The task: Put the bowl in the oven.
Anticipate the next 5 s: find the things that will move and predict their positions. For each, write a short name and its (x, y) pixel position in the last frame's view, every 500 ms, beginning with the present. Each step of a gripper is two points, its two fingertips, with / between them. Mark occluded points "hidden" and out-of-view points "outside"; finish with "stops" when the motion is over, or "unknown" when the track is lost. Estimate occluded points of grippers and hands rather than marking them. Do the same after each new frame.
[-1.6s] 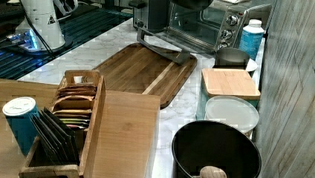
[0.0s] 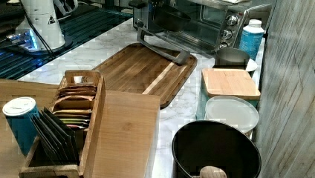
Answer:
black bowl: (172, 18) (179, 20) (189, 19) (200, 18) (207, 18) (208, 20) (206, 23) (205, 27) stops
robot gripper: (160, 12)/(155, 16) (167, 13)/(162, 17) (178, 13)/(174, 18) (190, 14)/(186, 18) (198, 15)/(193, 19) (199, 17)/(194, 21) (197, 20)/(193, 25) (196, 24)/(191, 28) (198, 24)/(190, 30) (201, 22)/(189, 32) (204, 21)/(188, 34)

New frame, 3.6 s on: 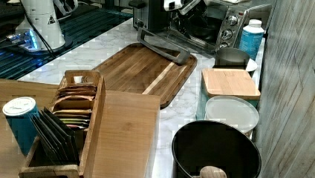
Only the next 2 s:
robot gripper: (196, 25)/(191, 29) (199, 23)/(190, 31) (202, 22)/(189, 33) (205, 21)/(188, 35) (206, 21)/(188, 35)

